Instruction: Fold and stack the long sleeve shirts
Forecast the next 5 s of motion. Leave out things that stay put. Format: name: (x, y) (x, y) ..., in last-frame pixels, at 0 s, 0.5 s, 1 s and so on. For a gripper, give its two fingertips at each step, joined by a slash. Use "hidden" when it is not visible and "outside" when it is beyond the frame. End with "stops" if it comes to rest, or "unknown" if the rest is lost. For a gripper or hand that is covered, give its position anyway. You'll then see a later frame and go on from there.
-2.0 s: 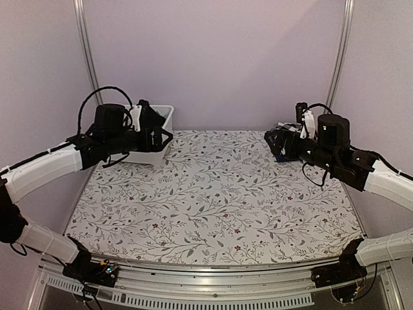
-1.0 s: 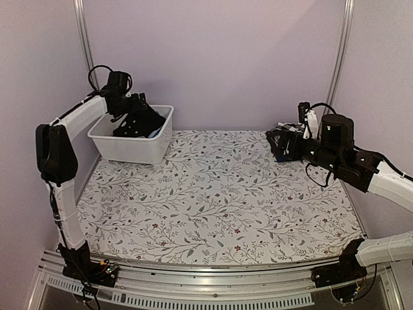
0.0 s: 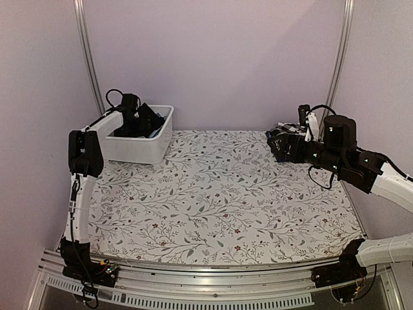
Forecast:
black buttoned long sleeve shirt: (139, 125) (138, 125) (134, 116) (142, 96) (164, 83) (191, 112) (208, 173) (204, 207) (201, 210) (201, 212) (210, 214)
robot's left gripper: (130, 130)/(148, 126) (142, 127)/(142, 127) (137, 97)/(137, 97) (143, 66)/(143, 66) (157, 23)/(157, 23) (213, 22)/(214, 22) (223, 81)/(223, 81) (219, 163)/(219, 163) (196, 148)/(215, 149) (169, 194)/(189, 194) (183, 212)/(201, 212)
robot's right gripper: (268, 141)/(289, 142) (267, 142)/(288, 144) (266, 143)/(287, 144) (265, 142)/(286, 143) (263, 142)/(283, 143) (263, 140)/(285, 141) (268, 137)/(290, 138) (261, 159)/(282, 157) (256, 167)/(277, 166) (241, 193)/(261, 192) (242, 192)/(258, 194)

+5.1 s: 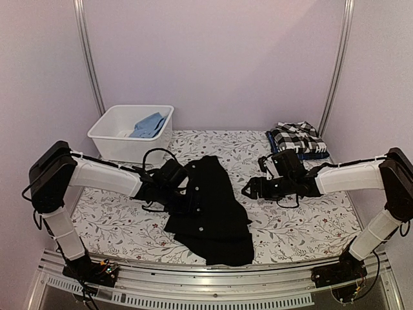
black buttoned long sleeve shirt: (212, 214) (233, 214) (233, 214) (241, 208) (248, 202) (248, 200) (247, 201) (243, 201) (235, 203) (233, 203) (229, 197)
robot's left gripper: (188, 212)/(202, 212) (219, 196)/(219, 196) (217, 204)/(217, 204) (236, 197)/(236, 197) (229, 202)/(234, 200) (210, 194)/(219, 190) (210, 183)/(221, 178) (222, 199)/(226, 198) (217, 194)/(217, 194) (214, 196)/(214, 196) (210, 193)/(210, 193)
robot's right gripper: (242, 192)/(257, 194) (254, 200)/(270, 202) (258, 209)/(270, 212) (266, 185)/(267, 185) (237, 185)/(238, 185) (222, 214)/(224, 213) (219, 214)/(226, 213) (222, 204)/(233, 203) (255, 170)/(265, 173) (240, 177)/(249, 180) (241, 178)/(241, 178)

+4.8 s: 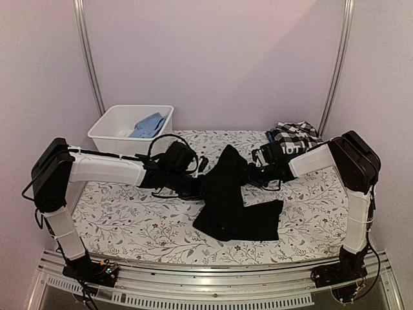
black buttoned long sleeve shirt: (232, 203) (226, 191) (220, 168) (213, 183) (205, 198) (205, 198) (205, 198) (204, 198) (208, 194) (213, 189) (219, 184)
robot's left gripper: (213, 196)/(213, 196) (200, 183)/(200, 183) (183, 182)/(183, 182) (166, 182)/(176, 179) (161, 205)/(174, 203) (185, 196)/(200, 196) (188, 193)/(189, 193) (174, 185)/(174, 185) (153, 174)/(153, 174) (137, 167)/(137, 167) (123, 160)/(123, 160)
robot's right gripper: (238, 178)/(244, 181) (250, 151)/(250, 151) (268, 97)/(269, 97) (240, 112)/(251, 110) (225, 157)/(239, 153) (221, 193)/(236, 187) (202, 211)/(215, 202) (207, 216)/(215, 211) (231, 200)/(231, 200) (296, 152)/(296, 152) (323, 100)/(323, 100)

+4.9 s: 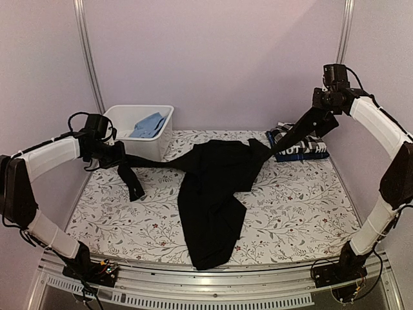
black buttoned long sleeve shirt: (219, 185) (221, 183) (216, 186) (216, 186) (216, 186) (216, 186) (216, 185) (213, 187) (212, 192) (213, 198) (214, 203)
robot's left gripper: (125, 160)/(125, 160) (107, 157)/(109, 156) (117, 156)/(125, 152) (168, 190)/(179, 188) (195, 198)/(211, 196) (197, 204)/(207, 204) (189, 204)/(189, 204) (167, 206)/(167, 206) (152, 204)/(152, 204) (146, 206)/(151, 205) (161, 208)/(172, 208)
robot's right gripper: (323, 101)/(323, 101) (312, 103)/(318, 104) (280, 135)/(292, 135) (250, 196)/(262, 192) (238, 220)/(249, 213) (243, 232)/(256, 225) (252, 227)/(253, 226) (262, 217)/(262, 217) (294, 215)/(294, 215) (296, 226)/(307, 226) (254, 199)/(265, 201)

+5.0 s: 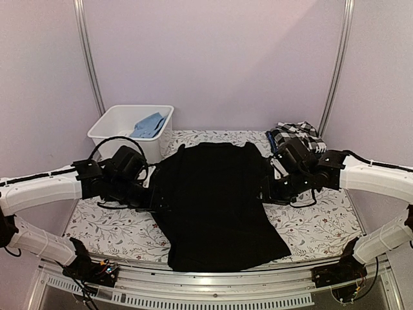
black buttoned long sleeve shirt: (214, 203) (214, 203) (215, 204) (220, 204) (223, 204) stops
robot's left gripper: (161, 208)/(172, 208) (180, 214)/(186, 215) (160, 248)/(164, 248) (160, 247)/(163, 248) (140, 197)/(147, 195) (99, 192)/(104, 188) (100, 198)/(103, 194) (104, 196)/(107, 194) (101, 182)/(101, 182) (134, 152)/(134, 152) (172, 157)/(172, 157)
robot's right gripper: (254, 199)/(265, 201) (231, 180)/(240, 182) (247, 190)/(256, 193) (261, 185)/(269, 188) (252, 183)/(264, 185) (246, 172)/(259, 173) (247, 172)/(260, 173) (246, 173)/(260, 174) (240, 174)/(254, 175) (220, 168)/(234, 167) (192, 168)/(207, 165)

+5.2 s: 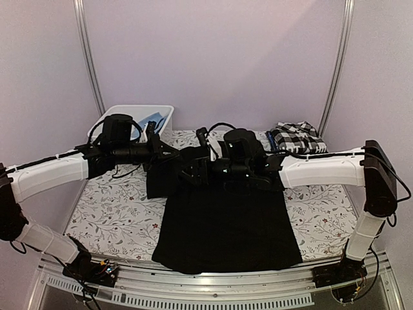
black buttoned long sleeve shirt: (225, 205) (225, 205) (227, 204) (229, 203) (230, 202) (230, 202) (230, 200) (235, 199) (241, 198) (243, 199) (242, 203)
robot's left gripper: (179, 153)/(179, 153) (184, 152)/(184, 152) (168, 156)/(176, 148) (153, 224)/(160, 220) (149, 258)/(158, 255) (151, 258)/(157, 257) (160, 250)/(160, 250) (181, 244)/(181, 244) (205, 244)/(205, 244) (196, 219)/(196, 219) (182, 223)/(182, 223)
robot's right gripper: (179, 171)/(193, 167) (179, 167)/(186, 165) (200, 155)/(200, 155) (218, 125)/(218, 125) (217, 104)/(218, 104) (216, 95)/(216, 95) (214, 82)/(214, 82) (229, 71)/(230, 71) (248, 78)/(249, 78) (257, 73)/(257, 73) (240, 150)/(240, 150)

